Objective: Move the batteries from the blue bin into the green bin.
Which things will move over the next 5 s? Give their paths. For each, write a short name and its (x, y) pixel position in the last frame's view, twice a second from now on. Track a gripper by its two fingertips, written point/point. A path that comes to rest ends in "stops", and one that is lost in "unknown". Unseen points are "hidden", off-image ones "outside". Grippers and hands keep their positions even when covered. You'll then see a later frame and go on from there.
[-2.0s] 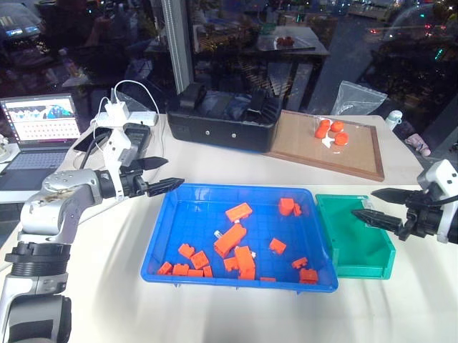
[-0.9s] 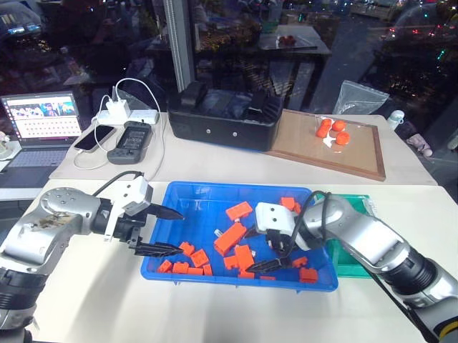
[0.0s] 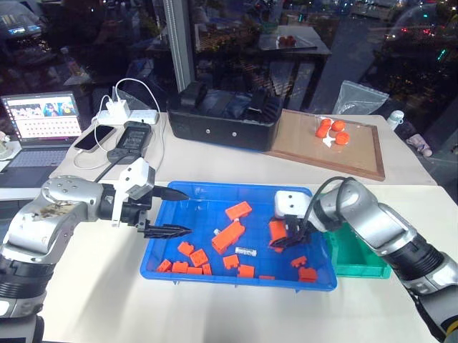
grey AA battery: (246, 252) (245, 252) (288, 231) (332, 210) (345, 222) hidden hidden hidden hidden hidden hidden
grey AA battery: (236, 215) (236, 215) (235, 214) (234, 214) (234, 214) (234, 214) hidden (231, 214) (227, 214) hidden hidden
long orange block: (228, 237) (227, 237) (225, 236) (224, 235) (222, 235) (223, 234) (221, 237) (245, 229) (267, 207) hidden (270, 207)
flat orange block: (239, 212) (239, 212) (238, 211) (237, 211) (235, 210) (237, 210) (233, 210) (233, 210) (230, 210) hidden hidden
small orange block: (299, 262) (298, 262) (297, 261) (297, 261) (296, 260) (296, 260) (293, 259) stops
left gripper: (190, 198)/(192, 231) (185, 207)/(185, 241) (194, 204)/(193, 238) (203, 201)/(201, 235) (197, 203)/(195, 238) (177, 213)/(176, 246) (176, 215)/(176, 249) (177, 212)/(177, 245) (178, 209)/(178, 243) (169, 220)/(168, 253) (165, 220)/(165, 254)
right gripper: (270, 221)/(269, 246) (251, 223)/(252, 254) (294, 213)/(294, 235) (337, 203)/(335, 215) (322, 206)/(317, 224) (240, 207)/(243, 239) (221, 226)/(226, 245) (248, 217)/(253, 236) (253, 194)/(256, 227) (208, 219)/(213, 251) (213, 228)/(215, 249)

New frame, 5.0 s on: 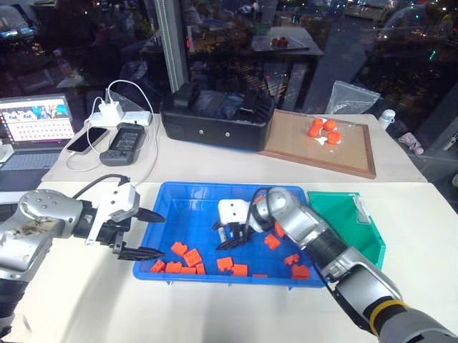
grey AA battery: (222, 233) (317, 206) hidden hidden hidden hidden (346, 239) (347, 240) (348, 240) (346, 239) (351, 241)
grey AA battery: hidden (233, 214) (230, 214) (230, 214) (232, 217) (235, 222) (238, 227) (274, 218) (309, 210) (347, 207) (339, 229)
flat orange block: hidden (235, 210) (233, 210) (233, 210) (245, 218) (266, 231) (284, 242) (285, 242) stops
left gripper: (165, 220)/(165, 254) (192, 204)/(190, 239) (187, 209)/(186, 243) (180, 213)/(179, 246) (179, 214)/(178, 247) (180, 212)/(180, 244) (182, 209)/(182, 242) (195, 197)/(196, 230) (208, 184)/(210, 218) (220, 177)/(223, 211) (213, 160)/(221, 190)
right gripper: (213, 228)/(215, 249) (310, 197)/(308, 218) (285, 190)/(283, 216) (240, 185)/(241, 215) (238, 200)/(240, 227) (255, 216)/(258, 240) (263, 216)/(266, 245) (290, 208)/(289, 233) (318, 199)/(312, 221) (348, 197)/(337, 215) (351, 185)/(337, 208)

